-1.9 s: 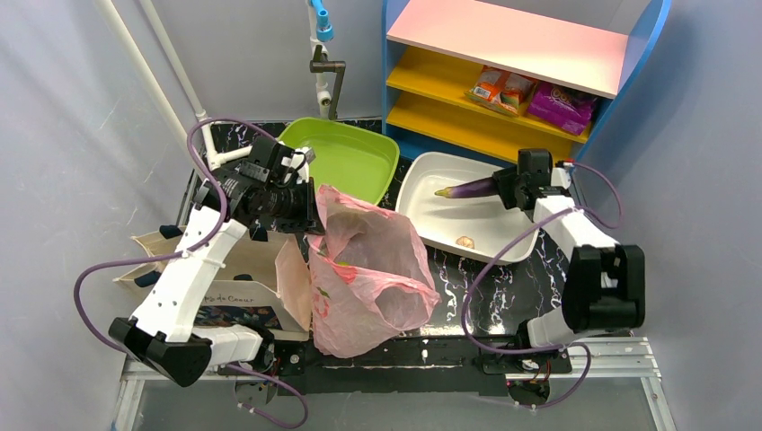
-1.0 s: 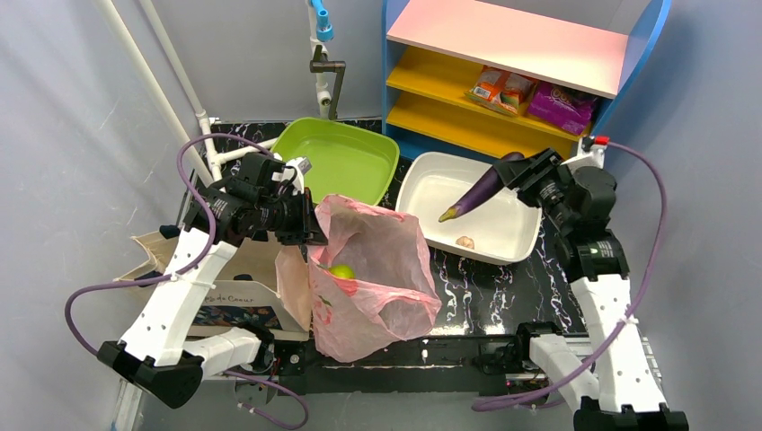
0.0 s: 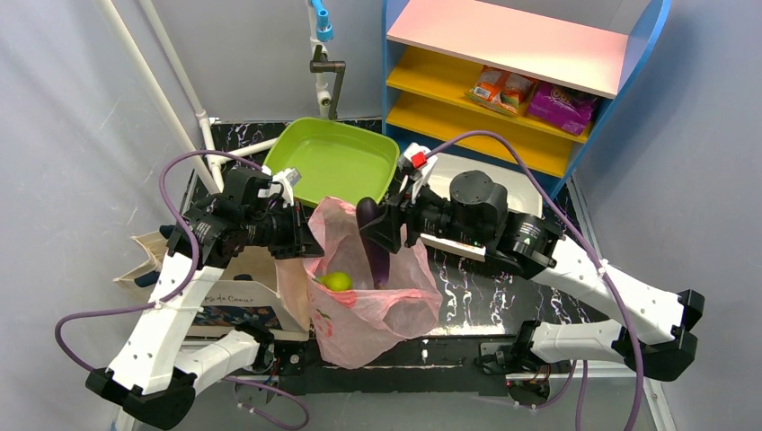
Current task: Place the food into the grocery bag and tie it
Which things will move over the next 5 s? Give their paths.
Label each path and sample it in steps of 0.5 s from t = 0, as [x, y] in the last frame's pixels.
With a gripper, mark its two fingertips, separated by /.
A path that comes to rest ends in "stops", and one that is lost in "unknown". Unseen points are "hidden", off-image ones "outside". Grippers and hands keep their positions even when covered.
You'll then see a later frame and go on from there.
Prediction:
purple eggplant: [375, 246] [372, 275] [371, 276] [371, 275] [370, 273] [374, 270] [385, 286] [384, 279] [379, 278] [361, 277] [350, 280]
pink plastic grocery bag: [369, 283] [366, 287] [369, 287] [369, 287] [369, 287] [371, 285] [375, 280] [368, 265] [364, 272] [359, 266] [358, 248]
yellow-green pear: [337, 282] [337, 282] [337, 282] [337, 282] [337, 282] [339, 279] [356, 264] [373, 254] [376, 253] [372, 250] [368, 250]
robot's left gripper: [323, 252]/[323, 252] [324, 252]/[324, 252] [324, 253]/[324, 253] [324, 253]/[324, 253] [324, 253]/[324, 253] [329, 248]/[329, 248] [348, 202]/[348, 202] [339, 182]/[370, 177] [305, 214]/[328, 221] [320, 257]/[336, 259] [308, 251]/[324, 254]
robot's right gripper: [360, 230]/[374, 213] [352, 233]/[370, 206] [369, 232]/[390, 199] [378, 270]/[391, 235] [374, 264]/[387, 233] [388, 232]/[388, 232] [406, 217]/[406, 217] [402, 216]/[402, 216] [382, 197]/[382, 197] [366, 162]/[366, 162] [369, 138]/[369, 138]

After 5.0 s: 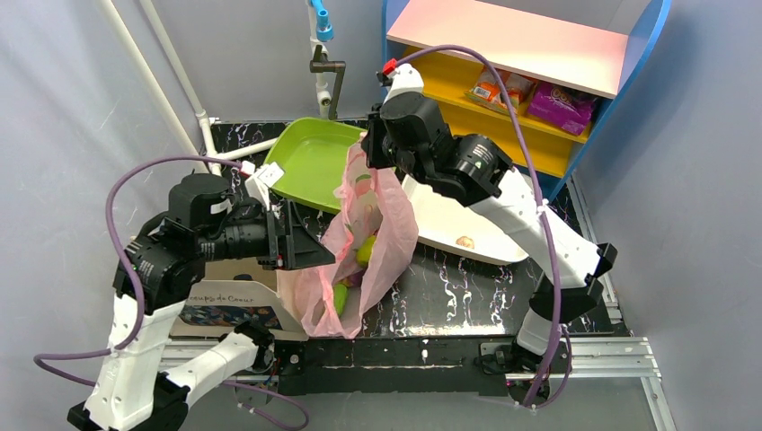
purple eggplant: [350, 280] [350, 279] [352, 277] [355, 277] hidden hidden [394, 275] hidden hidden hidden hidden
pink plastic grocery bag: [358, 248] [360, 243] [360, 240] [361, 240] [363, 243] [365, 247] [381, 252] [399, 266] stops
yellow-green pear: [368, 250] [366, 248] [367, 248] [368, 248] [369, 248] [374, 247] [382, 255] [428, 282] [427, 280] [424, 276] [423, 274]
robot's left gripper: [317, 256]/[332, 258] [313, 268]/[327, 268] [322, 273]/[334, 271] [334, 278]/[344, 274] [355, 278]/[365, 275] [374, 270]/[374, 270] [359, 222]/[359, 222] [346, 208]/[346, 208] [358, 224]/[358, 224] [359, 225]/[359, 225] [346, 225]/[346, 225]
robot's right gripper: [365, 143]/[365, 143] [370, 130]/[370, 130] [370, 129]/[370, 129] [368, 132]/[368, 132] [370, 136]/[370, 136] [391, 146]/[391, 146] [451, 186]/[451, 186] [463, 204]/[463, 204] [453, 189]/[485, 189] [472, 115]/[510, 124] [482, 103]/[516, 116]

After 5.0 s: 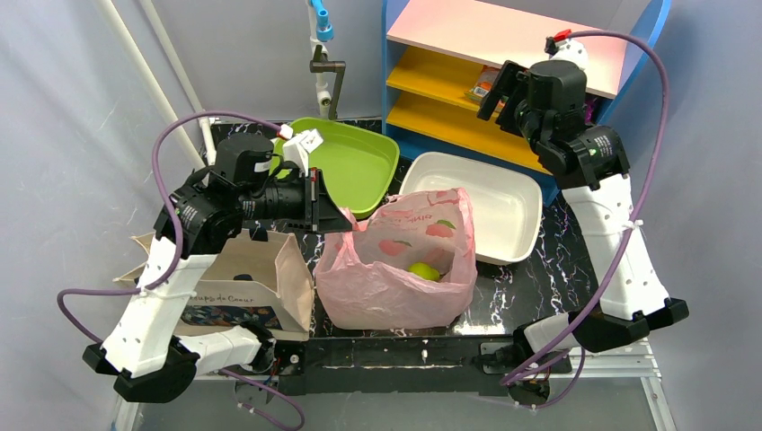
pink plastic grocery bag: [396, 264] [396, 263] [396, 264] [396, 265] [396, 263] [388, 263] [372, 276] [366, 277] stops
yellow-green pear: [423, 274] [423, 274] [423, 274] [423, 274] [422, 274] [413, 271] [392, 283] [386, 280] [385, 283] stops
robot's left gripper: [350, 226]/[350, 226] [344, 227]/[344, 227] [346, 227]/[346, 227] [343, 231]/[348, 232] [355, 232]/[355, 232] [364, 227]/[364, 227] [375, 212]/[376, 212] [358, 232]/[367, 241] [323, 228]/[345, 243] [307, 234]/[312, 238] [330, 250]/[333, 253]
robot's right gripper: [484, 100]/[520, 114] [465, 145]/[494, 150] [467, 215]/[484, 210] [456, 227]/[459, 225] [439, 217]/[439, 217] [408, 232]/[408, 232] [375, 231]/[375, 231] [374, 239]/[374, 239] [372, 243]/[372, 243] [371, 250]/[371, 250] [370, 254]/[370, 254]

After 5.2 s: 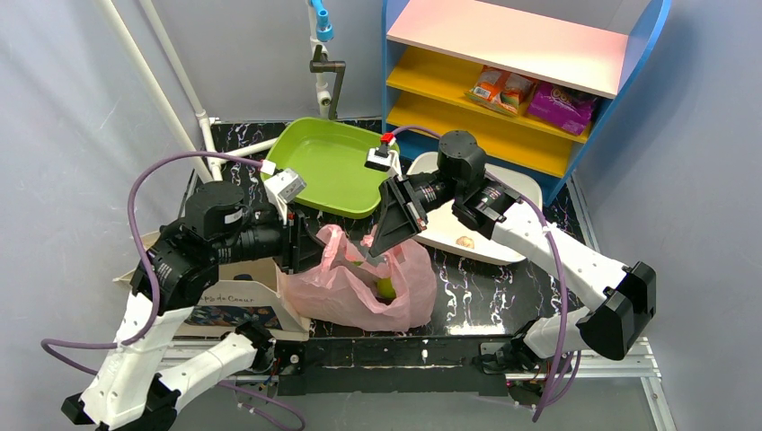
robot's left gripper: [331, 250]/[334, 253] [344, 257]/[347, 266] [356, 265]/[357, 274] [363, 243]/[368, 266] [365, 233]/[371, 256] [367, 236]/[371, 259] [356, 229]/[363, 263] [359, 227]/[364, 256] [361, 239]/[363, 262] [363, 240]/[364, 249] [364, 243]/[364, 243]
robot's right gripper: [370, 254]/[370, 254] [366, 256]/[366, 256] [363, 257]/[363, 257] [375, 261]/[375, 261] [383, 267]/[383, 267] [379, 262]/[379, 262] [373, 259]/[373, 259] [366, 267]/[366, 267] [358, 257]/[358, 257] [358, 262]/[358, 262] [360, 250]/[358, 254]

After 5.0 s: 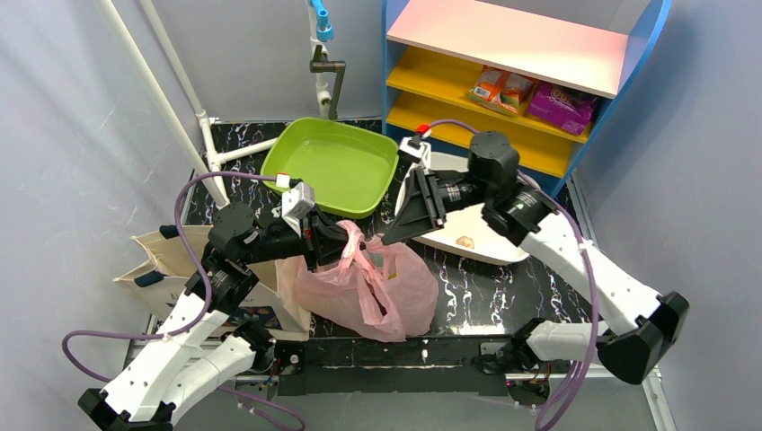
robot's left gripper: [364, 243]/[364, 243] [366, 241]/[366, 241] [365, 239]/[365, 239] [363, 236]/[363, 236] [365, 231]/[365, 231] [370, 230]/[370, 230] [368, 224]/[368, 224] [361, 225]/[361, 225] [363, 213]/[363, 213] [359, 201]/[359, 201] [360, 194]/[360, 194]
robot's right gripper: [383, 240]/[381, 242] [388, 250]/[389, 249] [358, 263]/[359, 261] [345, 268]/[345, 258] [340, 272]/[337, 253] [343, 268]/[342, 246] [335, 260]/[335, 238] [327, 269]/[323, 247] [335, 278]/[327, 253] [312, 246]/[313, 221] [323, 214]/[327, 205]

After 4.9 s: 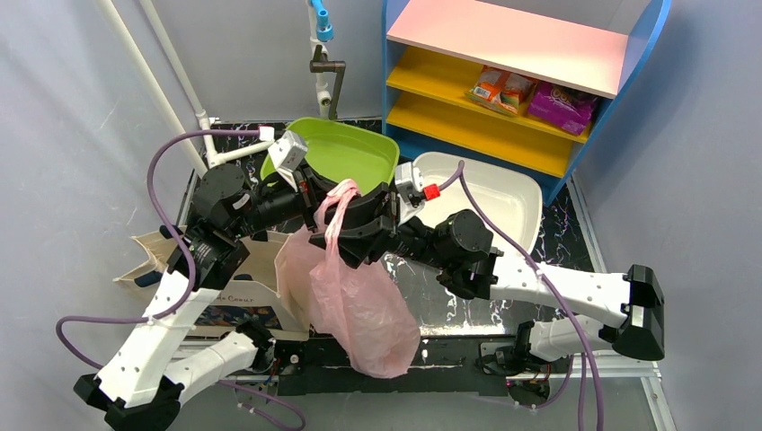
pink plastic grocery bag: [354, 288] [356, 282] [359, 276] [362, 276] [366, 278] [377, 276] [388, 272] [387, 278] [385, 282] stops
robot's left gripper: [359, 196]/[359, 196] [360, 194]/[360, 194] [359, 199]/[359, 199] [358, 224]/[358, 224] [359, 232]/[359, 232] [360, 244]/[360, 244] [357, 251]/[357, 251] [335, 273]/[335, 273] [330, 246]/[339, 273] [338, 259]/[347, 266] [349, 273]/[359, 276]
robot's right gripper: [312, 235]/[317, 214] [327, 206]/[329, 204] [340, 208]/[340, 208] [363, 230]/[363, 230] [382, 216]/[382, 216] [409, 200]/[409, 200] [425, 196]/[425, 196] [412, 200]/[412, 200] [399, 202]/[399, 202] stops

